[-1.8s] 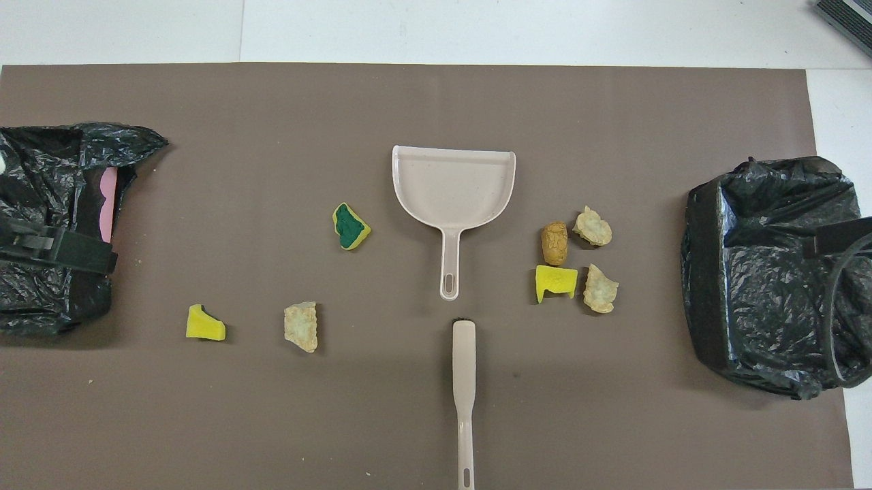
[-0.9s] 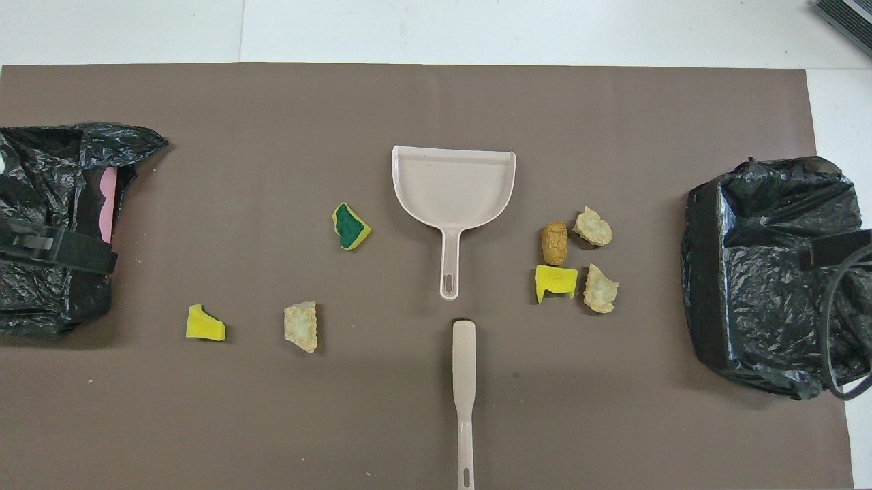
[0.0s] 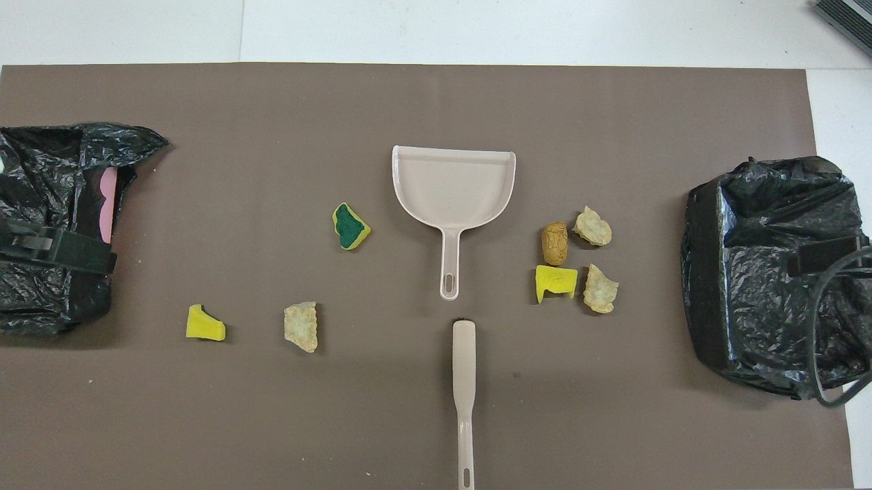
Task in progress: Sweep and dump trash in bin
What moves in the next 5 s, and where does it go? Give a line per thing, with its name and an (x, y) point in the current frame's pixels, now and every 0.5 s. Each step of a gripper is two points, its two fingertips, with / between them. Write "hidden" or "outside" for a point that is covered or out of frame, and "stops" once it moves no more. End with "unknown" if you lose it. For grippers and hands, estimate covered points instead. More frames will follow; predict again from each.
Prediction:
robot's left gripper: (106, 261)/(20, 250) (106, 261)/(20, 250) (107, 262)/(22, 250) (116, 263)/(31, 250) (130, 267)/(46, 251) (163, 273)/(78, 257) (264, 324)/(183, 307) (388, 393)/(316, 379) (455, 428)/(393, 417) (486, 431)/(432, 423) (485, 445)/(437, 440)

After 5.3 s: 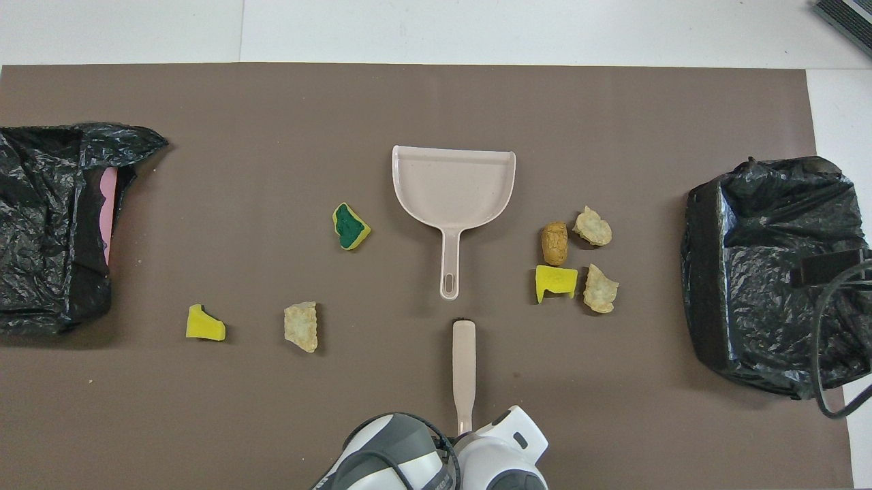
beige hand brush: (465, 399) (462, 399) (433, 399) (382, 338) (363, 277) (358, 228) (359, 239) (334, 292) (284, 316) (230, 337) (189, 362)
green and yellow sponge piece: (350, 226) (350, 226) (350, 226) (350, 226) hidden hidden hidden hidden (309, 302) stops
robot's left gripper: (479, 444)/(445, 441) (467, 439)/(453, 438) (441, 440)/(426, 440) (395, 379)/(381, 382) (389, 288)/(376, 293) (378, 249)/(366, 255) (380, 267)/(368, 272) (349, 325)/(335, 329) (303, 339)/(288, 344) (240, 359)/(223, 364) (186, 387)/(168, 393)
robot's right gripper: outside/(800, 277) outside/(800, 277) outside/(798, 277) (781, 247)/(705, 245) (617, 226)/(555, 220) (569, 221)/(512, 213) (559, 233)/(503, 224) (523, 252)/(468, 247) (480, 264)/(429, 262) (475, 270)/(434, 269) (475, 263)/(458, 265)

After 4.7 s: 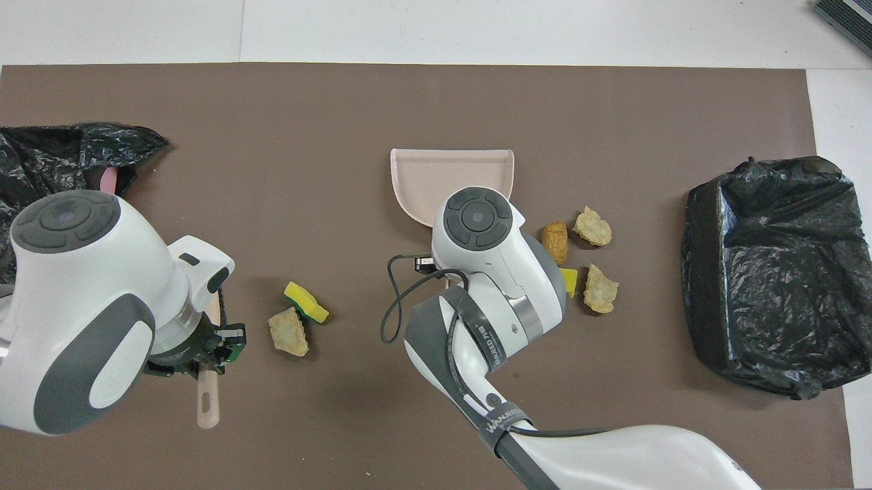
beige dustpan: (452, 201) (462, 200) (463, 210) (436, 255) (423, 284) (420, 294) (420, 297) (421, 297) (421, 297) (421, 297) (431, 289)
beige hand brush: (210, 346) (177, 372) (160, 393) (198, 395) (252, 390) (270, 385) (283, 375) (326, 361) (378, 363) (380, 384) (357, 419)
green and yellow sponge piece: (307, 302) (307, 302) (307, 302) (309, 302) (325, 304) (348, 302) (362, 295) (386, 286) (425, 273) (435, 272) (442, 267)
yellow sponge piece: hidden hidden (205, 324) (217, 320) (266, 309) (285, 302) (299, 295) (344, 279) (392, 270) (403, 272) (406, 268)
pale bread piece: (287, 332) (287, 332) (287, 332) (290, 332) (301, 330) (308, 330) (315, 326) (353, 317) (403, 312) (407, 314) (400, 308)
robot's left gripper: (218, 366)/(199, 371) (171, 400)/(153, 406) (171, 427)/(154, 433) (219, 424)/(204, 429) (265, 420)/(250, 424) (285, 414)/(271, 418) (289, 407)/(275, 411) (337, 385)/(323, 387) (398, 399)/(384, 400) (393, 421)/(377, 422) (369, 459)/(353, 463)
robot's right gripper: (469, 270)/(444, 270) (486, 258)/(469, 261) (532, 267)/(518, 280) (525, 277)/(520, 295) (509, 291)/(506, 309) (502, 299)/(500, 316) (505, 299)/(502, 317) stops

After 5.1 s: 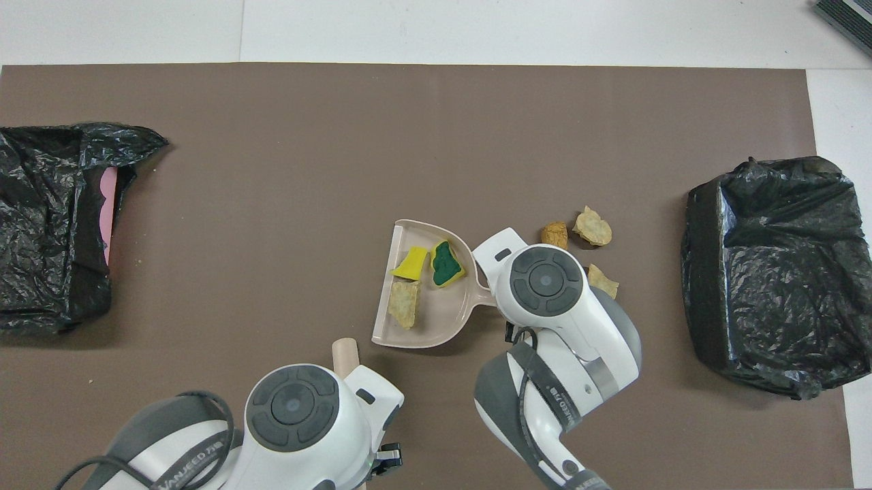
beige dustpan: (436, 286) (505, 238) (660, 223) (808, 266) (855, 287) (853, 290) (860, 288) (866, 300) (864, 303) (851, 310) (859, 311)
beige hand brush: (354, 429) (385, 438) (399, 442) (399, 437) stops
green and yellow sponge piece: (447, 264) (520, 216) (668, 200) (808, 237) (851, 257) (839, 260) (846, 260) (857, 274) (849, 282) (788, 292) (752, 288)
yellow sponge piece: (410, 264) (480, 211) (627, 195) (766, 243) (809, 267) (785, 272) (778, 266) (797, 272) stops
pale bread piece: (403, 304) (478, 256) (629, 245) (776, 291) (819, 311) (786, 315) (749, 304) stops
robot's left gripper: (367, 472)/(350, 475) (396, 485)/(380, 487) (409, 488)/(395, 489) (409, 480)/(395, 481) (421, 478)/(383, 481) (417, 414)/(360, 411) (352, 330)/(283, 323) (287, 284)/(211, 276) (163, 263)/(81, 257) (121, 259)/(37, 255) (106, 252)/(23, 246)
robot's right gripper: (519, 292)/(516, 309) (601, 260)/(595, 278) (781, 250)/(775, 270) outside outside outside outside outside outside outside outside

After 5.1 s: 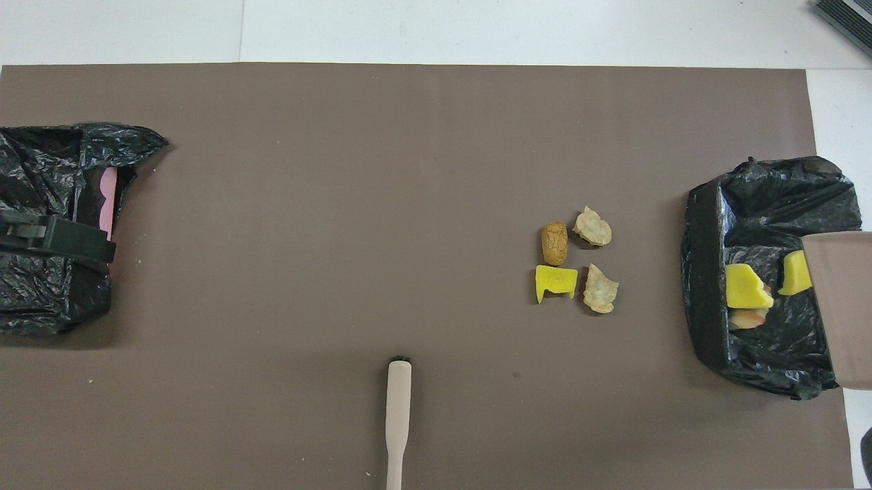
beige dustpan: (862, 310) (848, 273) (770, 228) (660, 197) (545, 185) (449, 188) (404, 188) (394, 193) stops
robot's left gripper: (105, 251)/(21, 244) (96, 248)/(11, 241) (101, 246)/(16, 238) (98, 244)/(12, 236) (99, 245)/(12, 236) (101, 245)/(14, 236) (101, 245)/(14, 236) (100, 249)/(14, 239) (122, 252)/(36, 238) (169, 208)/(89, 198) (300, 201)/(236, 194)
robot's right gripper: outside outside outside (723, 287)/(700, 295) (569, 270)/(549, 272) (447, 259)/(429, 259) (407, 256)/(390, 256) (411, 254)/(379, 254) (426, 270)/(372, 270) (447, 374)/(387, 376) (433, 472)/(374, 476)

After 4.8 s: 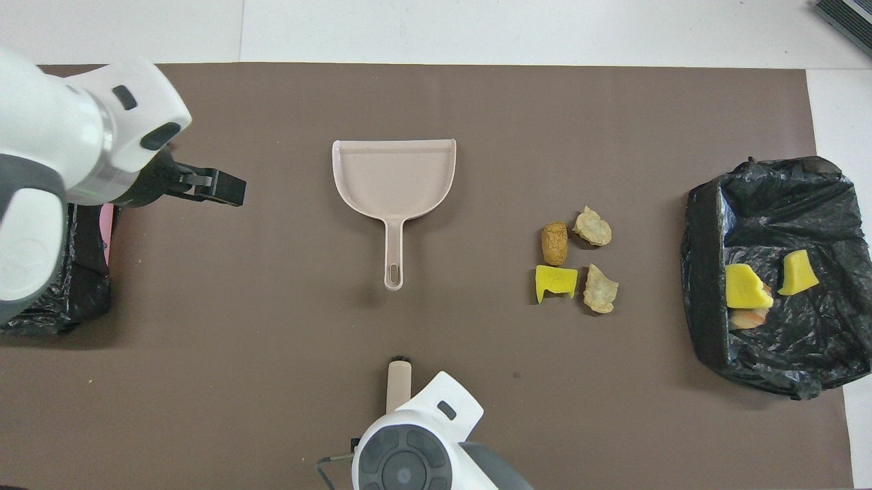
beige dustpan: (394, 193) (394, 193) (394, 193) (394, 193) (394, 193) (394, 193) (394, 193) (395, 193) (393, 192) (393, 207) (396, 234)
beige hand brush: (396, 433) (396, 433) (396, 433) (396, 433) (399, 432) (404, 423) (406, 417) stops
robot's left gripper: (235, 195)/(164, 185) (360, 216)/(301, 209) (404, 229)/(352, 226) (407, 232)/(356, 232) (410, 234)/(366, 233) (408, 245)/(382, 244) (404, 241)/(382, 240) (398, 238)/(381, 236) (378, 243)/(362, 236) (353, 247)/(341, 234) (342, 266)/(335, 251)
robot's right gripper: (443, 436)/(383, 439) outside outside outside outside (410, 485)/(405, 485) (413, 477)/(407, 477) (424, 474)/(392, 475) (421, 471)/(389, 472) (412, 470)/(389, 471) (406, 469)/(391, 470)

